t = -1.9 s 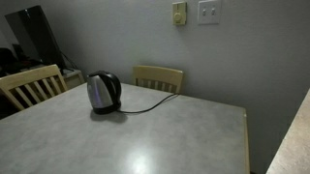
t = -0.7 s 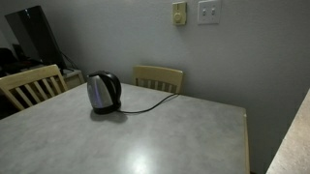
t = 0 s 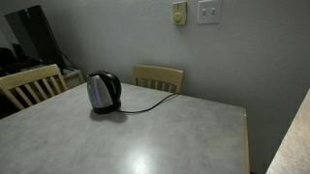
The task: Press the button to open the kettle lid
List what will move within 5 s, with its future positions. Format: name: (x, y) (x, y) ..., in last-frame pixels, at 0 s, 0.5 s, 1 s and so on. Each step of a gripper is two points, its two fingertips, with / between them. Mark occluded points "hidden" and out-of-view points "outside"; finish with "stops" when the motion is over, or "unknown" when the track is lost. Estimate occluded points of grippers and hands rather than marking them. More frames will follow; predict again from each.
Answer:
gripper: outside (56, 20)/(24, 18) (87, 36)/(61, 34) (92, 36)/(67, 34) (110, 27)/(90, 30) (111, 45)/(100, 45) (105, 53)/(105, 53) (104, 63)/(104, 63) (103, 69)/(102, 69) stops

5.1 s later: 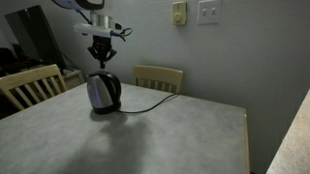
gripper: (104, 68)/(103, 68) (111, 57)/(111, 57) (114, 69)/(114, 69) (112, 74)/(112, 74) (111, 73)/(111, 73) (111, 73)/(111, 73) (113, 73)/(113, 73) (112, 72)/(112, 72) (110, 72)/(110, 71) (109, 72)/(109, 72) (108, 72)/(108, 72)

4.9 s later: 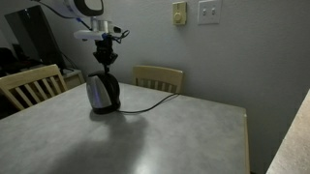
black round kettle lid: (97, 73) (97, 73) (97, 73) (97, 73) (97, 73) (94, 69) (94, 67) stops
gripper: (108, 72)/(108, 72) (107, 72)/(107, 72) (106, 70)/(106, 70) (106, 70)/(105, 70) (106, 73)/(106, 73) (105, 74)/(105, 74) (104, 74)/(104, 74) (103, 72)/(102, 72) (104, 67)/(104, 67) (105, 63)/(103, 63) (110, 61)/(101, 61)

